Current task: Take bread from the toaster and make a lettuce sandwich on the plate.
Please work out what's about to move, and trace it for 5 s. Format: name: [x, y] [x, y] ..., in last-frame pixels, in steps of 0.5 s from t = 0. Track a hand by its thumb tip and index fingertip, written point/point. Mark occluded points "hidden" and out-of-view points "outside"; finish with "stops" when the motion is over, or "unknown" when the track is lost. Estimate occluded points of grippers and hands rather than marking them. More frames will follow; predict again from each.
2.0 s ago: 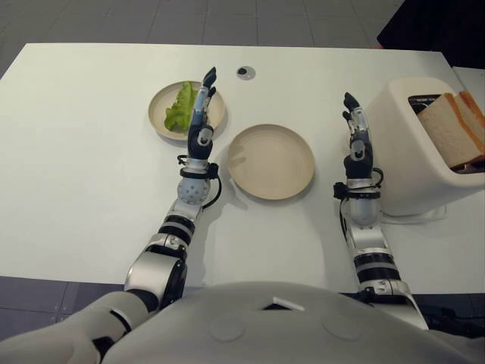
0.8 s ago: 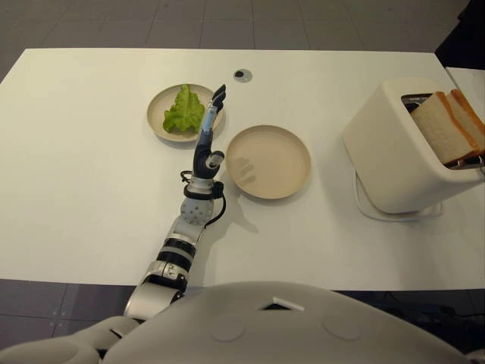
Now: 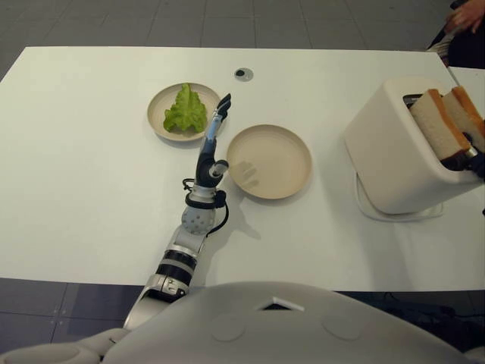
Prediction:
white bread slice: [464, 122] [324, 102] [278, 145] [259, 163] stops
green lettuce leaf: [186, 111] [186, 111] [186, 111] [186, 109] [190, 107] [206, 116] [230, 132] [235, 134] [235, 133] [234, 132] [232, 129]
round beige plate: [271, 162] [271, 162] [263, 165] [260, 167] [260, 167] [261, 168] [264, 171] [264, 171] [263, 171] stops
left robot hand: [225, 164]/[226, 113] [224, 158]/[224, 111] [224, 148]/[213, 101] [209, 125]/[188, 88] [190, 112]/[180, 92] [211, 133]/[211, 121] [255, 168]/[257, 157] [249, 164]/[246, 136] [237, 154]/[231, 118] [234, 150]/[234, 127] [233, 145]/[235, 130]
right robot hand: [463, 136]/[483, 121] [346, 100]/[364, 79] [291, 136]/[298, 118] [267, 163]/[261, 130] [269, 170]/[259, 123] [298, 153]/[295, 96] [343, 127]/[350, 57] [346, 125]/[354, 57] [342, 129]/[348, 63] [340, 129]/[345, 65] [337, 130]/[343, 67]

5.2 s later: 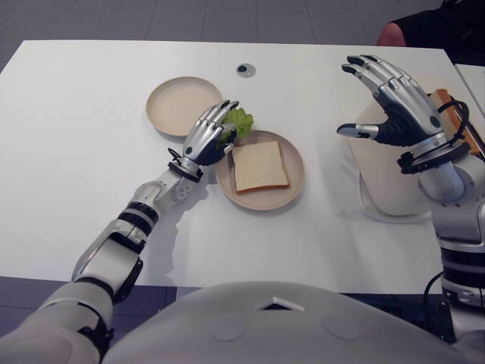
white bread slice: [260, 167] [260, 165] [259, 164] [259, 162] [259, 162] [259, 162] [258, 165] [254, 172] [254, 172] [255, 171] [267, 127]
white bread slice: [446, 129] [446, 129] [446, 129] [445, 128] [442, 107] [402, 49] [260, 140] [262, 153] [259, 154] [259, 153] [269, 110]
green lettuce leaf: [231, 127] [242, 137] [253, 146] [262, 154] [261, 154] [259, 155] [251, 162] [248, 169] [246, 169] [247, 168] [260, 122]
round beige plate: [260, 170] [260, 168] [259, 166] [259, 165] [259, 165] [259, 165] [258, 167] [255, 174] [255, 174] [255, 173] [267, 127]
left robot hand: [233, 143]/[235, 130] [248, 164]/[252, 136] [263, 185]/[269, 142] [272, 200]/[276, 142] [253, 184]/[246, 120] [233, 166]/[221, 108] [231, 174]/[224, 115] [263, 207]/[274, 162] [268, 179]/[268, 150] [240, 234]/[246, 227] [255, 170]/[260, 162]
right robot hand: [336, 130]/[342, 67] [380, 126]/[393, 73] [424, 122]/[444, 79] [454, 124]/[482, 89] [442, 130]/[475, 98] [430, 76]/[444, 58] [269, 124]/[282, 111] [273, 139]/[285, 123] [293, 138]/[296, 102] [283, 265]/[271, 257] [282, 176]/[279, 166]

